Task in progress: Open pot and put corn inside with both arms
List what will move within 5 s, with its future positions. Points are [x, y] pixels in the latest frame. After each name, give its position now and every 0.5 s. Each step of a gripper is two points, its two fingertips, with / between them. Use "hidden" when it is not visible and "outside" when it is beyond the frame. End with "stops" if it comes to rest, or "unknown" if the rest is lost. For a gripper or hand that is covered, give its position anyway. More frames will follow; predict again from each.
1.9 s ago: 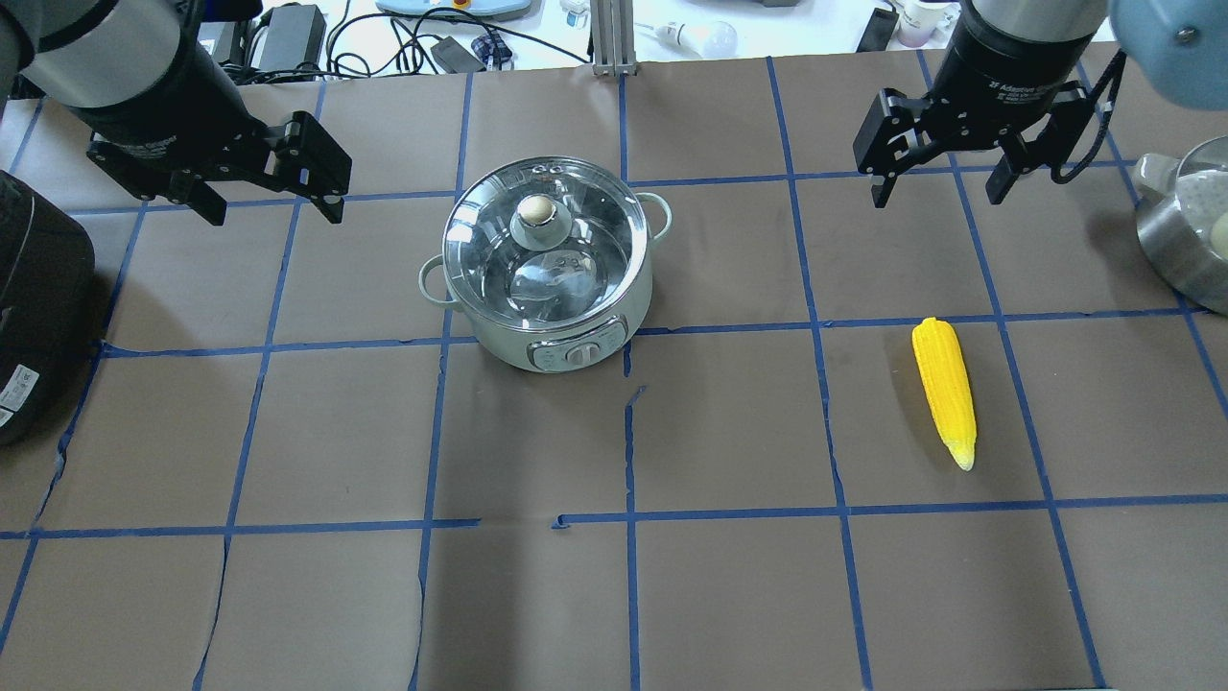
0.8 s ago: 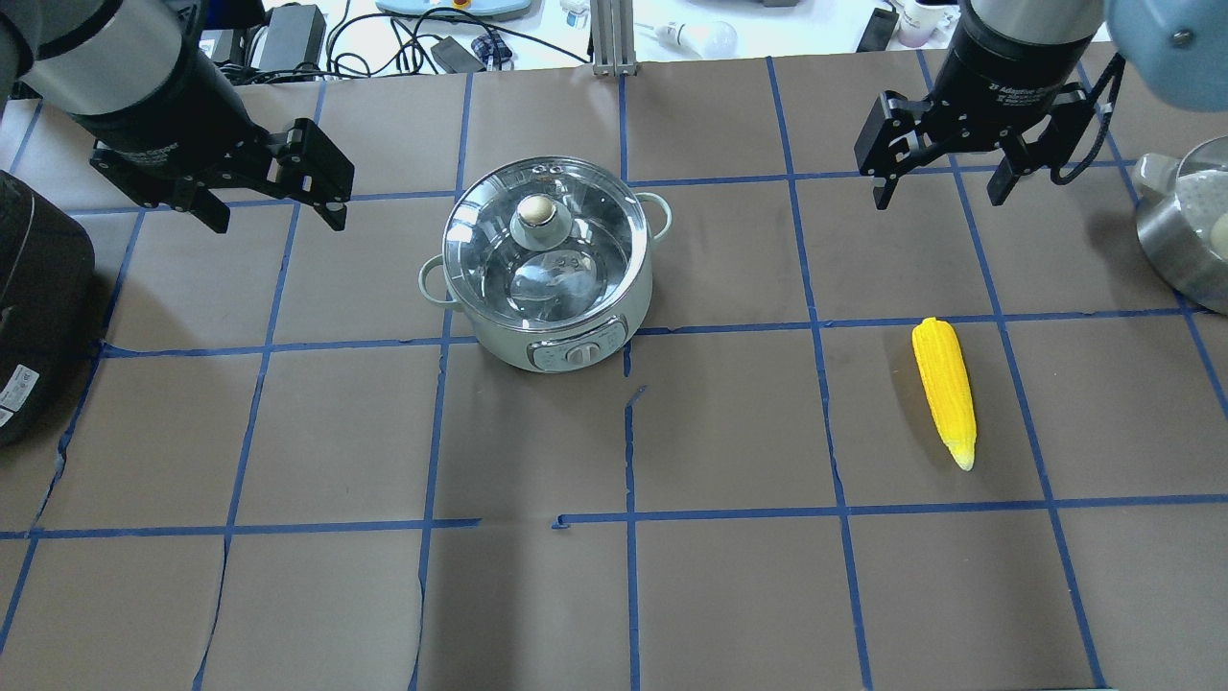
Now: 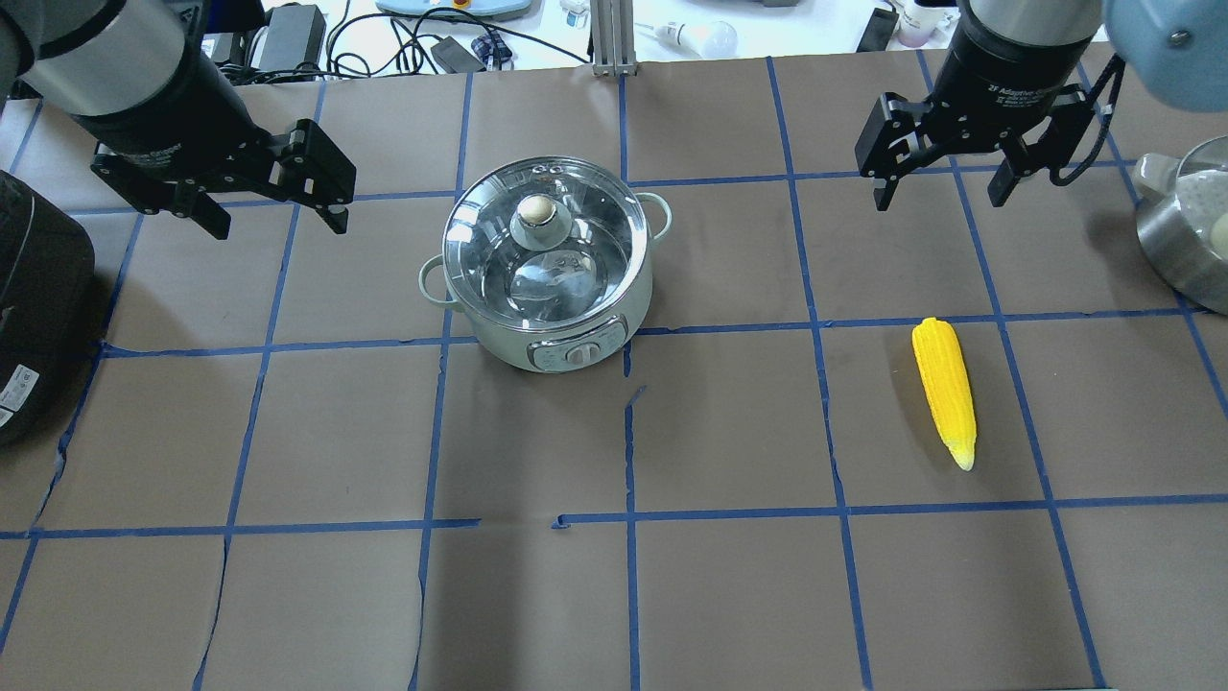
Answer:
robot's left gripper: [233, 230]/[340, 224] [233, 233]/[340, 224] [236, 230]/[343, 220] [236, 220]/[342, 210] [233, 195]/[340, 184] [249, 191]/[353, 179] [253, 193]/[357, 182] [254, 191]/[358, 180] [255, 185]/[358, 174] [354, 168]/[445, 156] [463, 182]/[544, 169]
robot's right gripper: [883, 202]/[989, 199] [883, 203]/[989, 200] [881, 204]/[987, 201] [881, 202]/[986, 200] [881, 202]/[987, 200] [882, 203]/[988, 200] [882, 202]/[988, 200] [883, 202]/[988, 199] [887, 201]/[991, 198] [930, 226]/[1031, 230] [951, 284]/[1038, 290]

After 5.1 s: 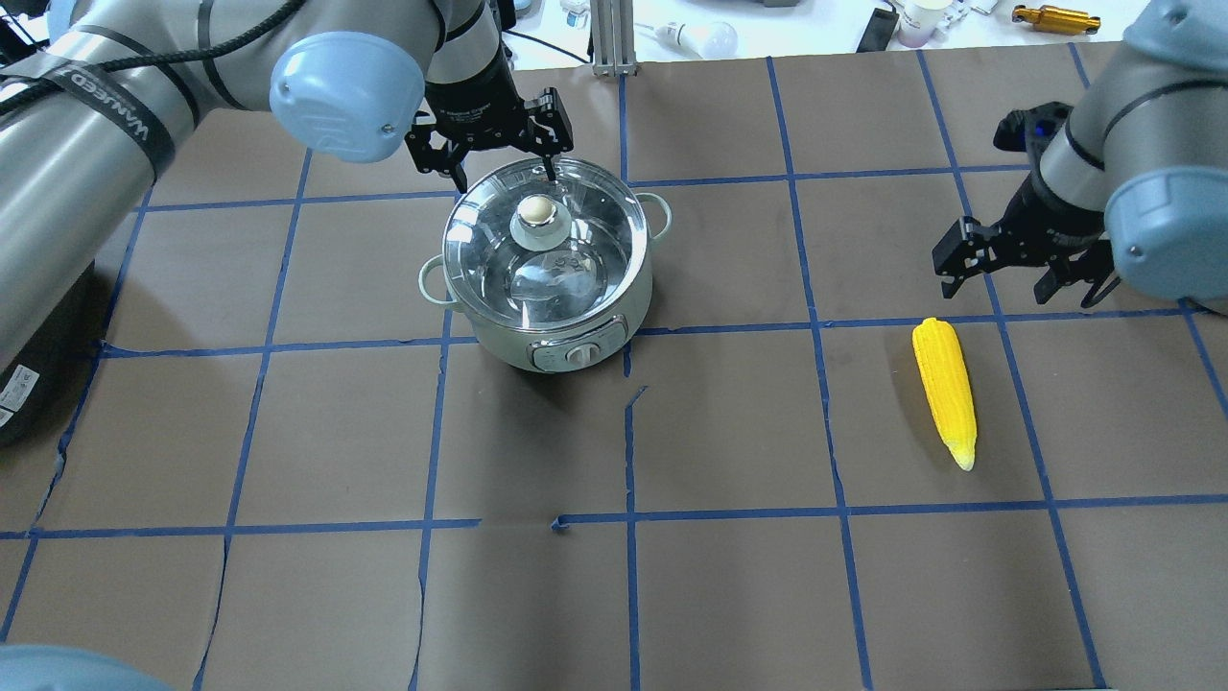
glass pot lid: [545, 242] [545, 242] [545, 242] [533, 235] [479, 201] [420, 189] [347, 237] [273, 285] [239, 314] [246, 324] [252, 332]
yellow corn cob: [946, 390] [946, 390] [946, 390] [946, 390] [946, 390] [924, 373] [844, 311] [764, 249] [681, 223] [595, 236] [534, 251]
robot's left gripper: [472, 189]/[551, 177] [492, 198]/[567, 187] [502, 216]/[572, 208] [518, 220]/[559, 215] [503, 190]/[544, 185] [363, 148]/[408, 142] [227, 216]/[267, 211] [213, 278]/[249, 275] [212, 299]/[246, 295] [223, 314]/[257, 310] [225, 314]/[259, 310]
robot's right gripper: [943, 309]/[1025, 312] [926, 352]/[1002, 349] [918, 358]/[990, 353] [912, 360]/[982, 355] [911, 364]/[979, 359] [922, 365]/[957, 363] [932, 311]/[960, 311] [796, 221]/[826, 223] [637, 166]/[667, 168] [551, 183]/[580, 186] [533, 221]/[559, 223]

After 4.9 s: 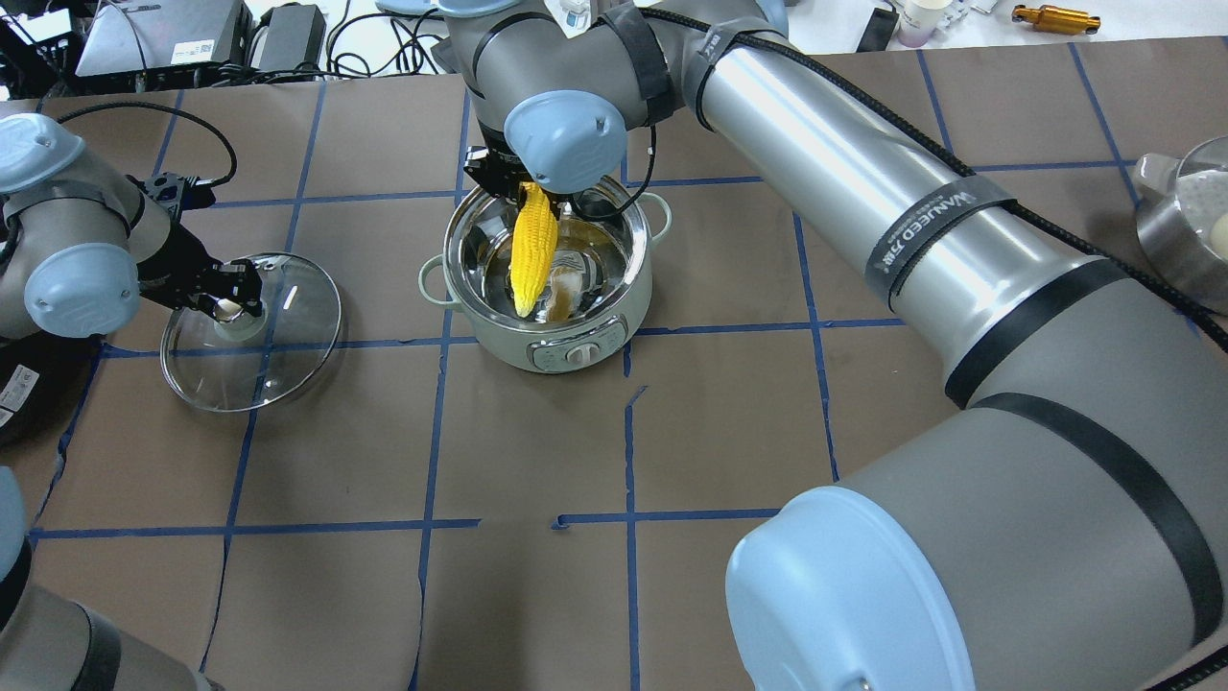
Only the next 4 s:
yellow corn cob: [531, 246] [541, 263] [551, 261] stops
robot's left gripper: [225, 314]/[259, 310] [227, 314]/[261, 311] [229, 317]/[262, 313] [230, 318]/[264, 314] [232, 317]/[265, 314] [229, 320]/[271, 315] [235, 275]/[296, 271] [229, 190]/[306, 178] [320, 171]/[409, 163]
robot's right gripper: [531, 212]/[559, 214] [538, 238]/[564, 240] [517, 227]/[581, 232] [520, 197]/[594, 203] [630, 147]/[713, 158] [786, 173]/[880, 181] [851, 201]/[951, 204] [883, 204]/[987, 202] [884, 202]/[990, 200]

